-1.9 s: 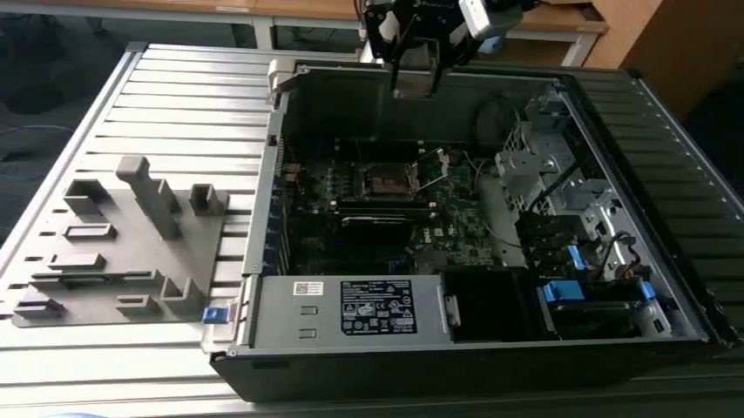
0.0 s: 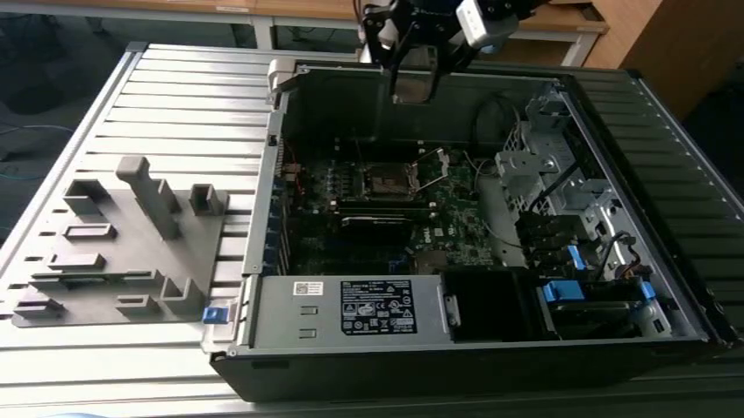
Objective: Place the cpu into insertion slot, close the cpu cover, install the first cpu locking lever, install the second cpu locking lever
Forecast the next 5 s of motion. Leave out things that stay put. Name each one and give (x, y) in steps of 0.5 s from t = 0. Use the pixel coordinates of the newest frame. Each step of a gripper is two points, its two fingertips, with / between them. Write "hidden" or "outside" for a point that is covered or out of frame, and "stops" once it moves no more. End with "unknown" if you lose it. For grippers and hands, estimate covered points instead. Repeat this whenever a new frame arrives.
silver CPU chip: (412, 91) (410, 94) (408, 98) (407, 102) (406, 105) (405, 108) (404, 112) (404, 115) (403, 116) stops
gripper: (426, 96)/(394, 95) (423, 100)/(391, 99) (422, 102)/(390, 102) (421, 106)/(390, 106) (421, 109)/(390, 108) (420, 113)/(389, 112) (420, 114)/(389, 114) (419, 117)/(388, 117) stops

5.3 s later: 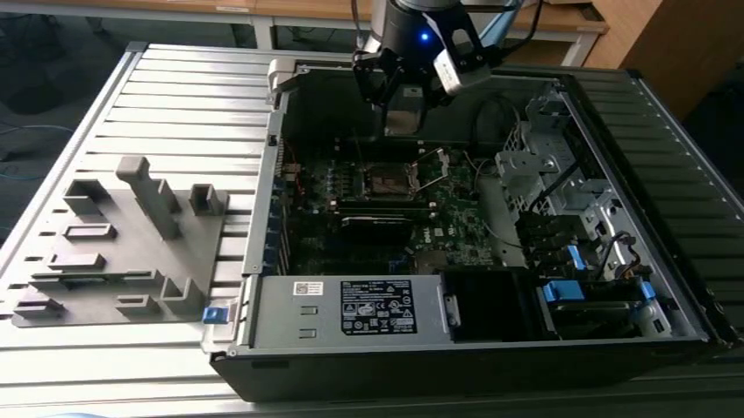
silver CPU chip: (401, 123) (401, 123) (400, 124) (400, 125) (400, 125) (399, 128) (398, 131) (398, 134) (397, 138) (396, 141) (395, 145)
gripper: (417, 124)/(387, 124) (417, 125)/(387, 125) (416, 125)/(386, 125) (415, 126)/(385, 126) (415, 126)/(385, 126) (414, 129)/(384, 129) (413, 129)/(384, 130) (413, 132)/(384, 133) (413, 137)/(384, 137) (411, 141)/(382, 141) (410, 145)/(382, 145)

